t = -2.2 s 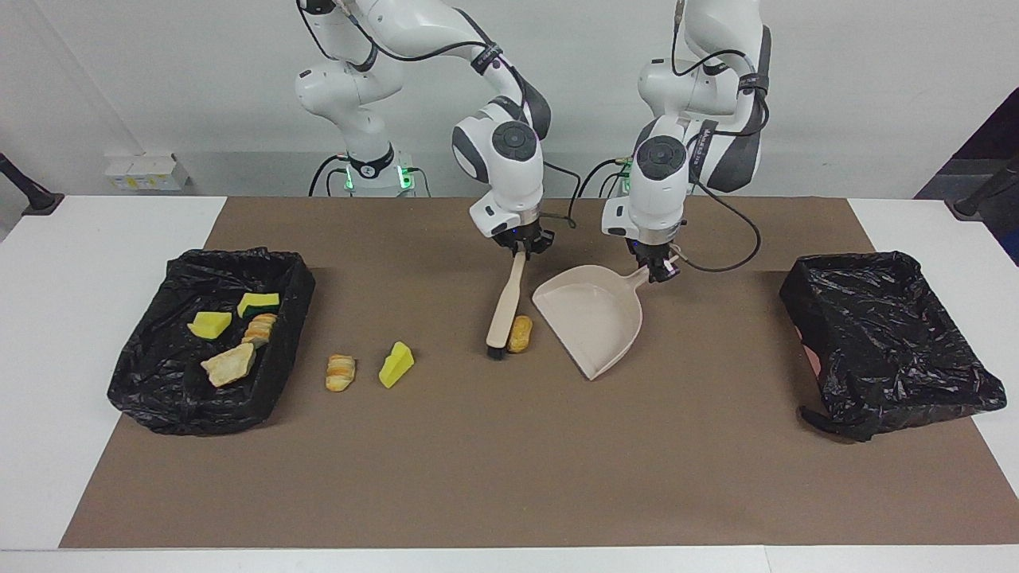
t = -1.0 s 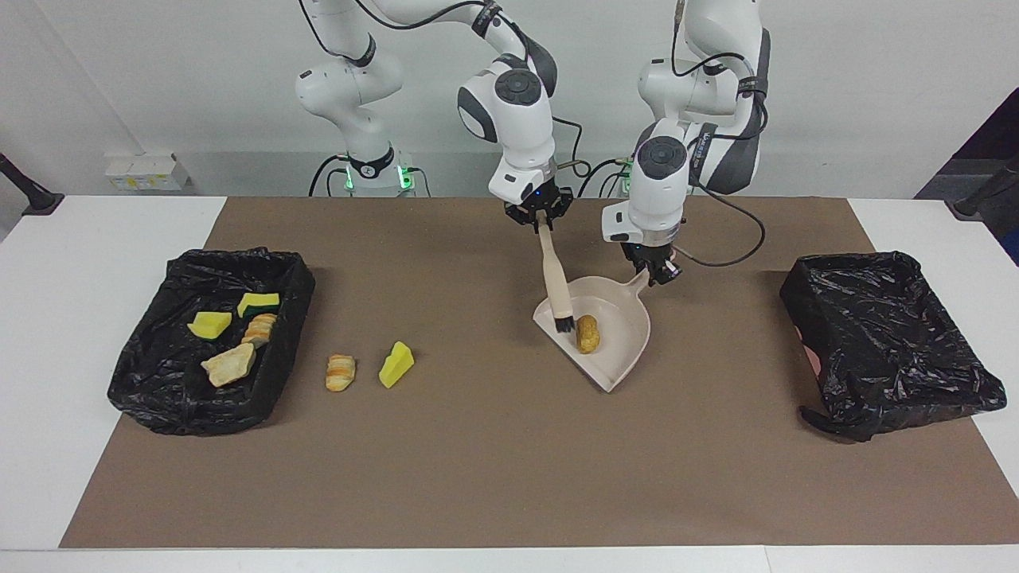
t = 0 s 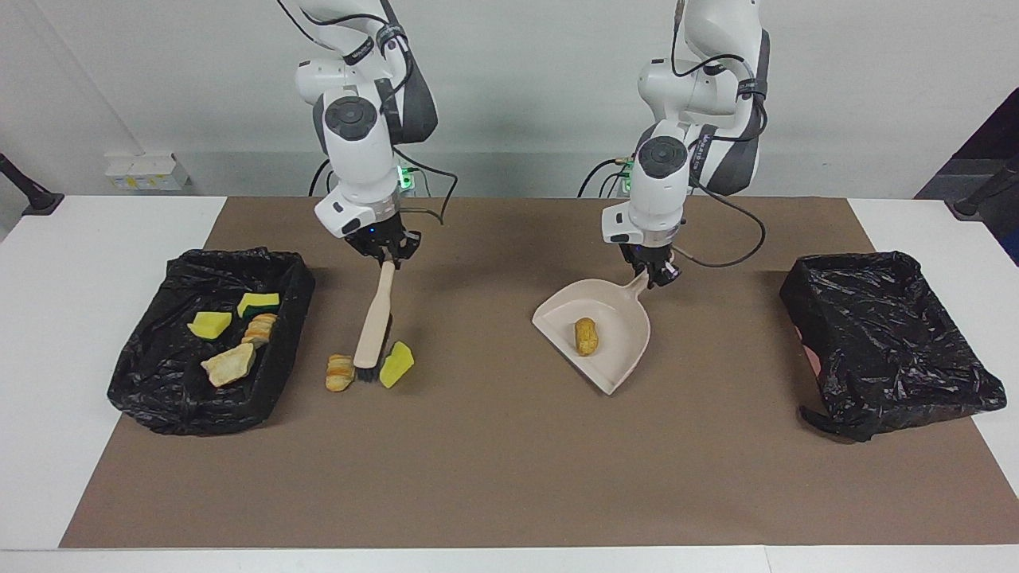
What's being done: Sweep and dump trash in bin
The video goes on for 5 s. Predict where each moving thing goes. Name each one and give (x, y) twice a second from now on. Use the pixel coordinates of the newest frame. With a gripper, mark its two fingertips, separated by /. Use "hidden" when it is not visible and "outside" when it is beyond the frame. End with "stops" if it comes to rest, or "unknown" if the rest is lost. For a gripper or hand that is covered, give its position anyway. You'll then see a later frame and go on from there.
beige hand brush: (376, 320) (321, 338) (339, 341) (432, 322) (497, 309) (539, 291) (557, 279) (560, 270) (564, 253) (567, 238) (563, 235)
beige dustpan: (597, 329) (597, 329) (597, 329) (593, 328) (588, 324) (586, 324) (593, 329) (610, 337) (649, 339) (712, 330) (794, 315)
brown oval bread roll: (586, 336) (586, 336) (586, 336) (582, 334) (576, 329) (600, 332) (621, 337) (639, 342) (678, 340) (739, 329) (818, 312)
small striped croissant: (339, 372) (340, 372) (358, 370) (446, 351) (513, 334) (559, 313) (582, 311) (593, 323) (623, 327) (677, 325) (752, 315)
yellow-green sponge piece: (396, 364) (396, 364) (401, 364) (469, 350) (528, 333) (575, 319) (598, 319) (614, 327) (647, 330) (705, 324) (782, 309)
robot's left gripper: (639, 278)/(650, 286) (639, 278)/(650, 286) (639, 278)/(650, 286) (639, 280)/(649, 288) (638, 279)/(648, 288) (636, 278)/(646, 287) (628, 276)/(639, 285) (643, 281)/(655, 289) (661, 277)/(675, 282) (706, 265)/(721, 268) (768, 248)/(784, 249)
robot's right gripper: (387, 265)/(399, 266) (322, 285)/(335, 286) (340, 288)/(353, 288) (425, 271)/(437, 270) (484, 265)/(495, 262) (520, 244)/(531, 241) (534, 239)/(545, 235) (538, 226)/(549, 223) (548, 211)/(560, 209) (556, 192)/(567, 191) (549, 197)/(560, 196)

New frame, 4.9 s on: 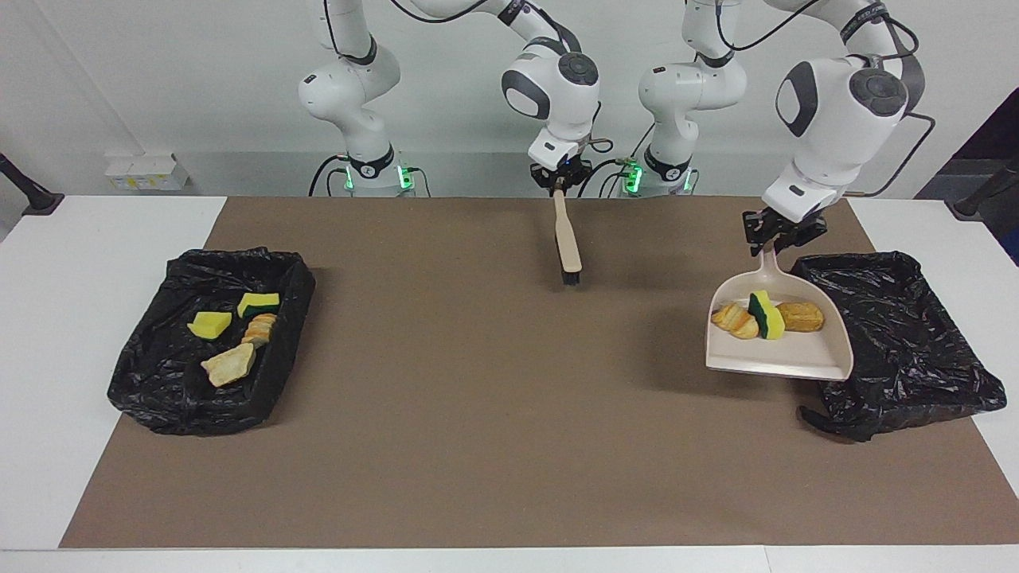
beige dustpan: (777, 320) (872, 291) (927, 275) (957, 289) (974, 284) (982, 268) (946, 303) (803, 330) (664, 344) (596, 369) (567, 385)
brown oval bread roll: (801, 317) (897, 290) (958, 280) (968, 322) (920, 371) (898, 387) stops
small striped croissant: (736, 322) (829, 286) (881, 270) (916, 289) (902, 310) (894, 317) hidden (895, 317) stops
yellow-green sponge piece: (766, 315) (860, 283) (916, 267) (952, 292) (932, 336) (917, 344) hidden (917, 342) stops
robot's left gripper: (756, 252)/(772, 253) (855, 219)/(871, 222) (943, 202)/(963, 206) outside outside outside (970, 214)/(994, 216) (818, 260)/(837, 261) (637, 267)/(654, 268) (566, 307)/(581, 308) (549, 321)/(563, 321)
robot's right gripper: (552, 195)/(562, 195) (543, 200)/(553, 200) (543, 204)/(553, 204) (538, 206)/(562, 205) (527, 222)/(567, 222) (478, 222)/(522, 223) (401, 211)/(452, 214) (346, 196)/(402, 202) (330, 197)/(386, 203) (292, 202)/(347, 210) (285, 201)/(340, 211)

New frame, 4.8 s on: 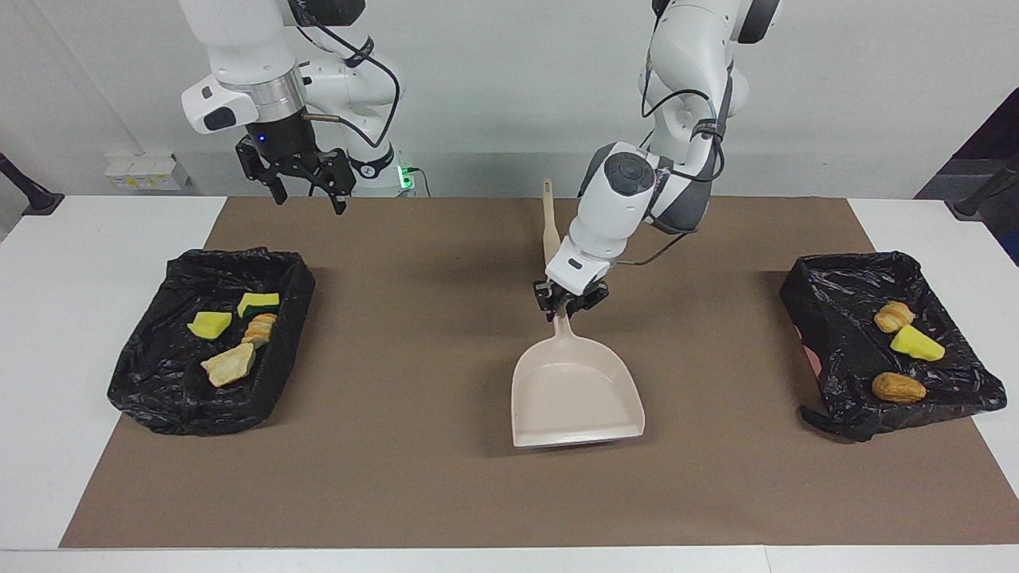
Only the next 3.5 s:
beige dustpan: (575, 385) (552, 386) (547, 389) stops
robot's left gripper: (550, 318)/(565, 318) (541, 318)/(555, 320) (535, 327)/(552, 328) (544, 321)/(588, 321) (633, 286)/(681, 287) (710, 268)/(757, 271) (770, 255)/(819, 257) (800, 196)/(855, 197)

